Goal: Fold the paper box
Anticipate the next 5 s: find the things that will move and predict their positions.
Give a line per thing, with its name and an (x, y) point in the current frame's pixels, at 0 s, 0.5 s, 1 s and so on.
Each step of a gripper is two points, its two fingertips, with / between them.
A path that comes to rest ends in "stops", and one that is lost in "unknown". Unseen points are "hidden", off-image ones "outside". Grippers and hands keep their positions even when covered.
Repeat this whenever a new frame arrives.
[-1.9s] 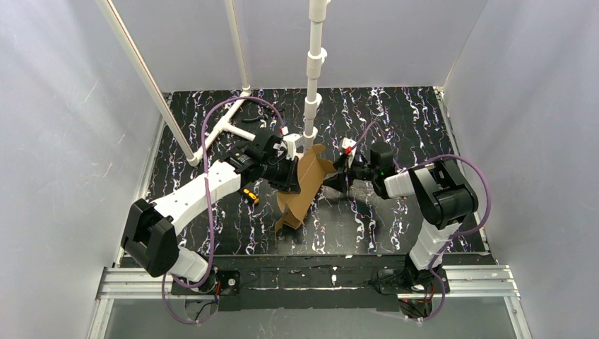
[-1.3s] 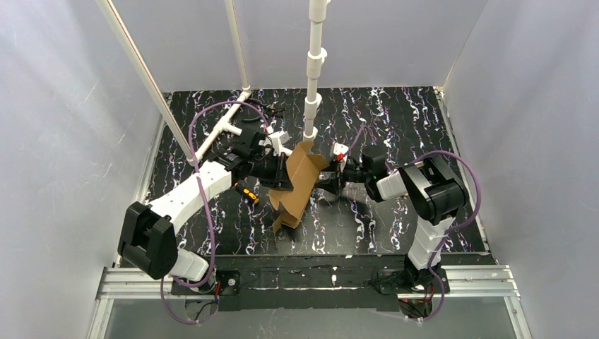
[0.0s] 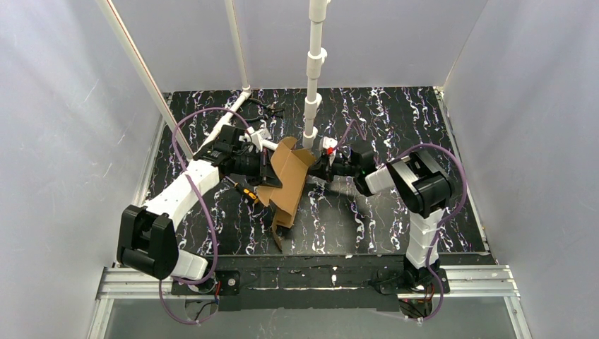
brown cardboard box: (287, 183) (291, 182) (304, 197) (309, 204) (311, 208) (311, 207) (312, 195) (314, 195) (320, 198) (313, 197) (314, 194)
robot's left gripper: (281, 185)/(282, 185) (282, 182)/(283, 182) (282, 187)/(284, 185) (282, 192)/(283, 191) (282, 193)/(283, 193) (282, 190)/(283, 189) (285, 182)/(285, 181) (291, 186)/(292, 186) (310, 187)/(311, 187) (300, 188)/(301, 188) (302, 179)/(302, 179)
robot's right gripper: (304, 170)/(304, 170) (314, 163)/(314, 163) (336, 186)/(336, 186) (333, 190)/(335, 186) (334, 201)/(338, 191) (342, 194)/(342, 194) (337, 182)/(345, 168) (366, 186)/(366, 186) (343, 187)/(343, 187) (352, 179)/(358, 177) (355, 187)/(365, 171)

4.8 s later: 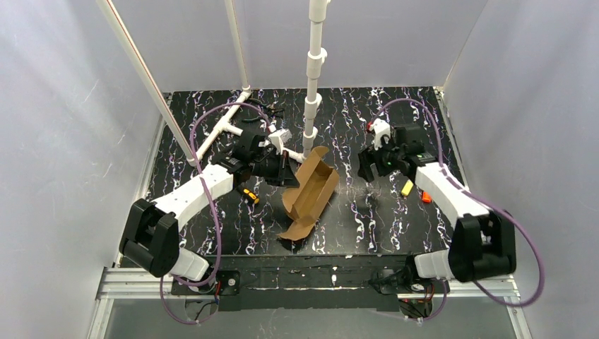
brown cardboard box: (311, 195) (319, 194) (318, 195) (317, 195) (317, 196) (316, 196) (318, 195) (322, 194) (326, 184) (329, 168) (329, 168)
robot's left gripper: (299, 185)/(299, 185) (300, 180)/(301, 181) (298, 185)/(299, 186) (298, 184)/(299, 185) (297, 187)/(298, 187) (295, 187)/(296, 187) (300, 183)/(301, 184) (304, 182)/(305, 182) (270, 175)/(289, 174) (272, 201)/(292, 196) (288, 175)/(309, 188)
robot's right gripper: (358, 173)/(376, 162) (357, 188)/(366, 171) (370, 196)/(379, 178) (372, 197)/(381, 178) (370, 189)/(382, 170) (363, 183)/(375, 166) (343, 178)/(352, 163) (345, 177)/(347, 173) (358, 174)/(358, 174) (355, 171)/(355, 171) (353, 171)/(353, 171)

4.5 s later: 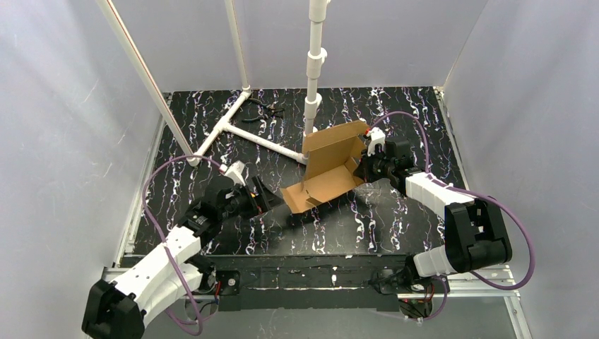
brown cardboard box: (329, 168) (329, 168) (327, 169) (323, 172) stops
robot's left gripper: (267, 208)/(284, 200) (286, 176)/(307, 188) (297, 167)/(313, 178) (301, 164)/(304, 165) (294, 169)/(295, 170) (283, 169)/(287, 172) (295, 202)/(296, 202) (302, 198)/(303, 198) (301, 193)/(302, 192) (300, 207)/(301, 207) (315, 211)/(315, 211)

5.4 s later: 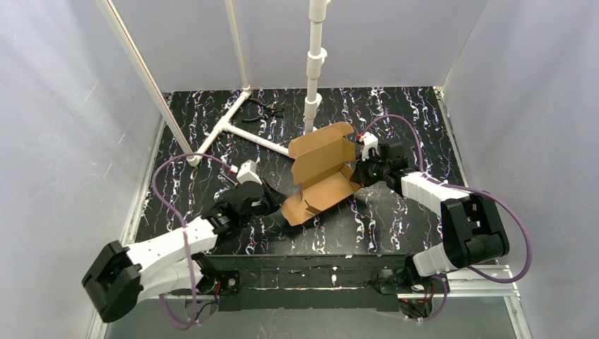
robot's left gripper: (285, 196)/(286, 195) (304, 190)/(305, 189) (303, 191)/(304, 190) (282, 183)/(296, 182) (299, 171)/(299, 171) (300, 171)/(301, 172) (267, 181)/(272, 182) (273, 218)/(275, 216) (296, 204)/(298, 202) (305, 204)/(308, 201) (306, 201)/(311, 197)

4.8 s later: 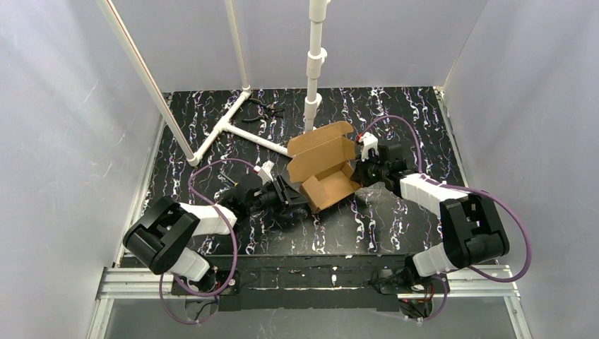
brown cardboard box: (324, 166) (320, 169) (319, 171) (317, 172) (312, 174) (310, 181) (307, 184) stops
robot's left gripper: (305, 203)/(309, 199) (307, 203)/(312, 198) (304, 213)/(313, 203) (303, 208)/(309, 203) (294, 211)/(296, 210) (278, 209)/(281, 209) (265, 203)/(280, 202) (276, 207)/(277, 207) (263, 191)/(287, 191) (267, 235)/(283, 226) (275, 226)/(290, 213)
robot's right gripper: (352, 177)/(352, 177) (350, 179)/(350, 179) (350, 180)/(350, 180) (348, 180)/(348, 180) (341, 182)/(341, 182) (325, 191)/(338, 177) (331, 196)/(342, 178) (331, 196)/(342, 178) (348, 202)/(356, 181) (335, 170)/(348, 159) (325, 149)/(337, 140)

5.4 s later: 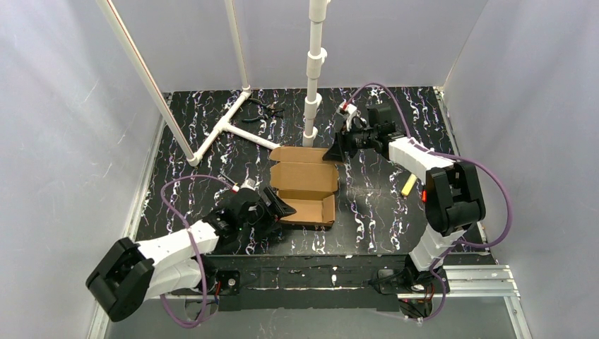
brown cardboard box: (305, 186) (312, 187) (319, 188) (324, 187) stops
robot's left gripper: (281, 223)/(295, 210) (286, 221)/(297, 211) (293, 213)/(306, 205) (290, 211)/(303, 204) (282, 210)/(295, 205) (268, 191)/(287, 193) (285, 195)/(290, 197) (278, 187)/(291, 192) (271, 222)/(272, 221) (301, 211)/(302, 210) (294, 207)/(295, 207)
robot's right gripper: (323, 156)/(329, 149) (336, 165)/(336, 164) (344, 186)/(353, 171) (332, 178)/(335, 172) (358, 157)/(368, 139) (370, 162)/(378, 159) (356, 169)/(363, 167) (346, 178)/(351, 176) (336, 183)/(338, 183) (326, 190)/(326, 190) (327, 189)/(327, 189)

